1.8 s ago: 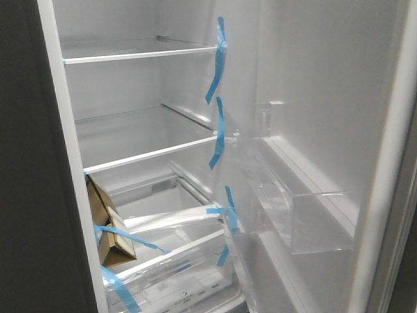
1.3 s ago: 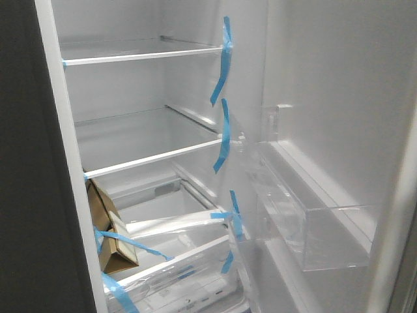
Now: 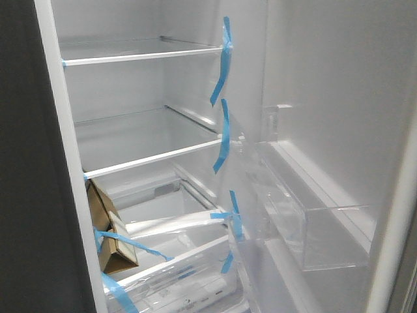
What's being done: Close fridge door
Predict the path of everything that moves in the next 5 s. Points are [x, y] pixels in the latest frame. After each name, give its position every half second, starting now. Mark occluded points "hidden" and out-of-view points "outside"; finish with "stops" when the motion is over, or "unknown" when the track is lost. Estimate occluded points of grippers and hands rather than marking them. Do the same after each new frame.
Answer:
gray fridge door: [338, 163] [338, 163] [338, 163] [338, 163] [338, 163] [338, 163] [336, 163] [335, 163] [306, 158] [214, 151] [203, 149]

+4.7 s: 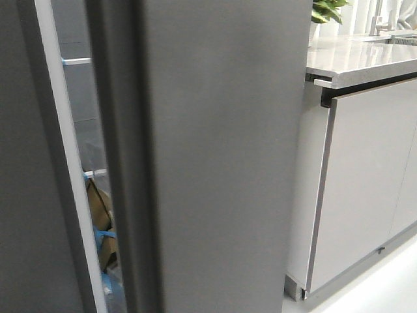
gray fridge door: [201, 149] [204, 149] [196, 149] [182, 149] [174, 149] stops

